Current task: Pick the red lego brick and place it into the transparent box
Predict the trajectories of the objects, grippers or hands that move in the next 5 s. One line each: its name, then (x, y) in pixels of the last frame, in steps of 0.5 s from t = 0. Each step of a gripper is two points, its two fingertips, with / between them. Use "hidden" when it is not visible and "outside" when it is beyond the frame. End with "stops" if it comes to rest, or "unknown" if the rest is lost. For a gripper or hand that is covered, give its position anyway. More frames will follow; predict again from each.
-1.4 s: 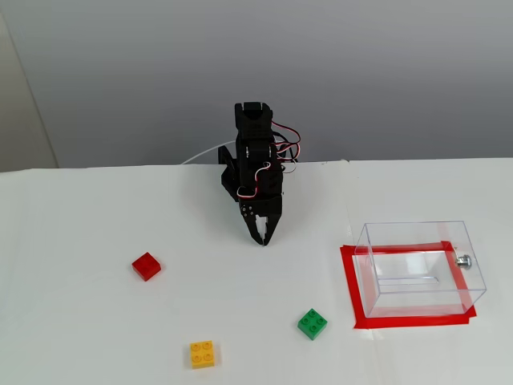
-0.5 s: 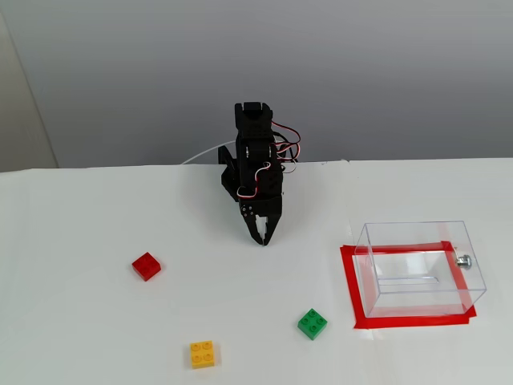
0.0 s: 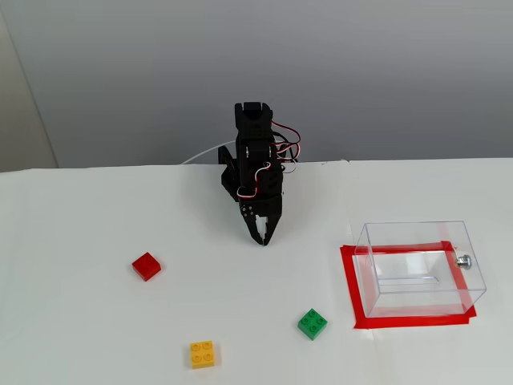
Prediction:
gripper: (263, 259)/(263, 259) (263, 259)/(263, 259) (263, 259)/(263, 259) (259, 266)/(259, 266) (236, 259)/(236, 259) (197, 250)/(197, 250) (170, 259)/(170, 259) (167, 267)/(155, 252) (167, 275)/(148, 252) (163, 285)/(145, 262) (161, 289)/(143, 267)

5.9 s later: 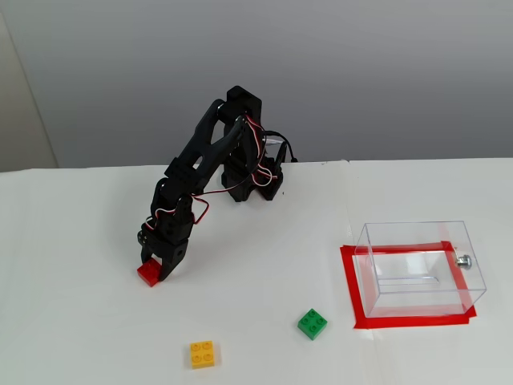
red lego brick: (151, 272) (151, 262) (152, 252) (180, 249) (249, 257) (319, 243) (373, 231) (403, 233) (425, 240) (420, 255) (417, 290)
gripper: (160, 290)/(152, 280) (151, 288)/(143, 278) (154, 271)/(145, 260) (169, 274)/(154, 265) (243, 288)/(223, 285) (338, 267)/(320, 273) (383, 241)/(371, 251) (407, 243)/(399, 255) (425, 250)/(418, 262) (425, 250)/(416, 264) (425, 250)/(411, 273)

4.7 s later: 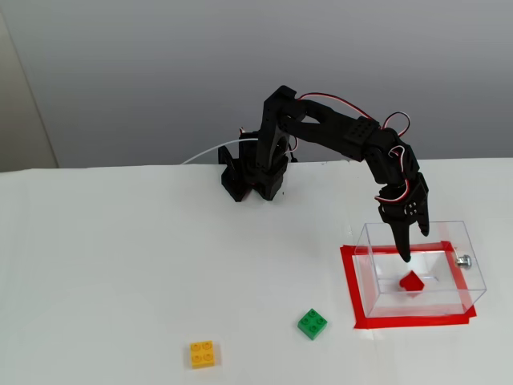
red lego brick: (412, 283) (420, 295) stops
gripper: (425, 250)/(411, 272) (425, 250)/(411, 273) (424, 250)/(424, 250) (422, 254)/(422, 254) (385, 243)/(385, 243) (323, 213)/(323, 213) (273, 205)/(273, 205) (269, 224)/(269, 224) (267, 257)/(267, 257) (260, 276)/(260, 276) (262, 267)/(262, 267)

